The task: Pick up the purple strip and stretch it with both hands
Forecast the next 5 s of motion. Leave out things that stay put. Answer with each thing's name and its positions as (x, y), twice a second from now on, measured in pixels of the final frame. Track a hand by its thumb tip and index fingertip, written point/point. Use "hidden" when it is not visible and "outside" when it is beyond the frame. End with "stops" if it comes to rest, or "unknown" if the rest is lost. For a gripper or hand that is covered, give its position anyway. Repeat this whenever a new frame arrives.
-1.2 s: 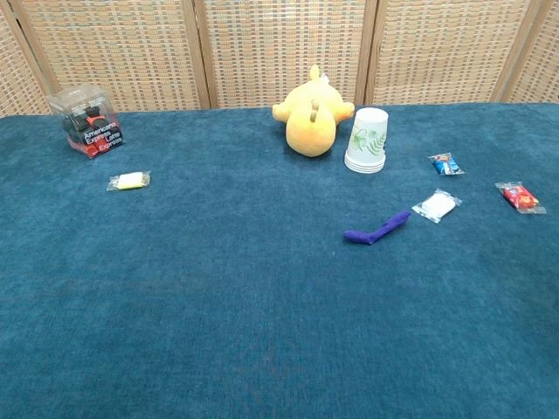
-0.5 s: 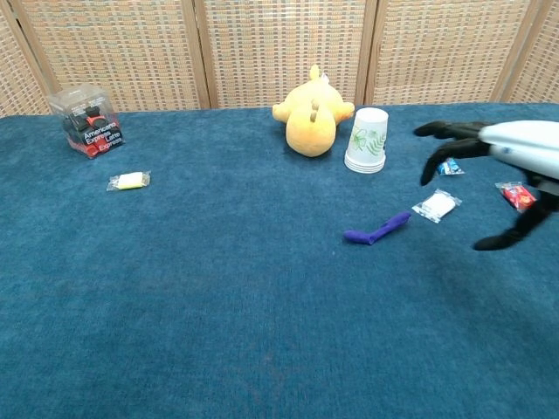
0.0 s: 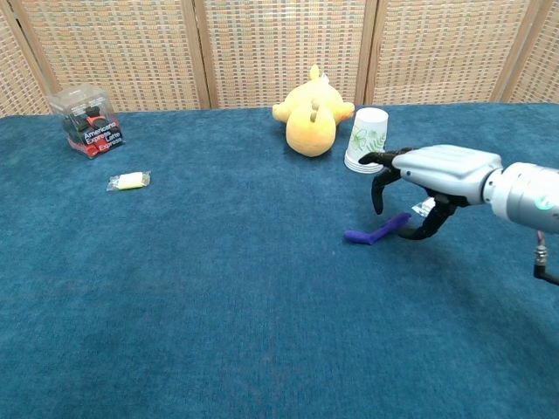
purple strip: (377, 231) (377, 231) (378, 232) (378, 231) (376, 229) (368, 223) (350, 209) (315, 186) (282, 177) (274, 178) (275, 180)
left robot hand: outside outside outside outside outside outside outside (46, 206)/(90, 98) (181, 190)/(221, 120) (248, 187)/(265, 149) (257, 185)/(266, 161)
right robot hand: (400, 232)/(379, 212) (383, 244)/(365, 227) (387, 237)/(373, 224) (385, 235)/(375, 227) (383, 232)/(377, 227) (375, 226)/(369, 221) (358, 213)/(352, 206) (327, 192)/(321, 184) (297, 183)/(292, 176) (289, 185)/(284, 178) (291, 186)/(285, 179)

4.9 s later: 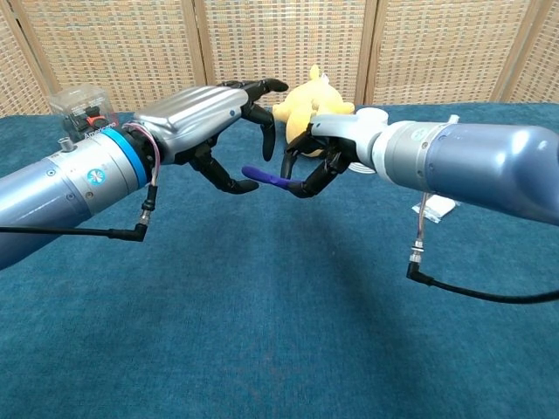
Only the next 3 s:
purple strip: (274, 180) (277, 182) (280, 184) (284, 185) (283, 177) (275, 150) (256, 121)
left robot hand: (257, 185)/(267, 159) (259, 185)/(263, 170) (261, 184)/(266, 173) (265, 183)/(269, 174) (256, 171)/(260, 162) (218, 124)/(220, 115) (159, 71)/(162, 61)
right robot hand: (290, 186)/(285, 179) (293, 189)/(288, 181) (296, 190)/(292, 183) (299, 192)/(294, 184) (307, 188)/(302, 181) (330, 180)/(325, 172) (348, 176)/(344, 168)

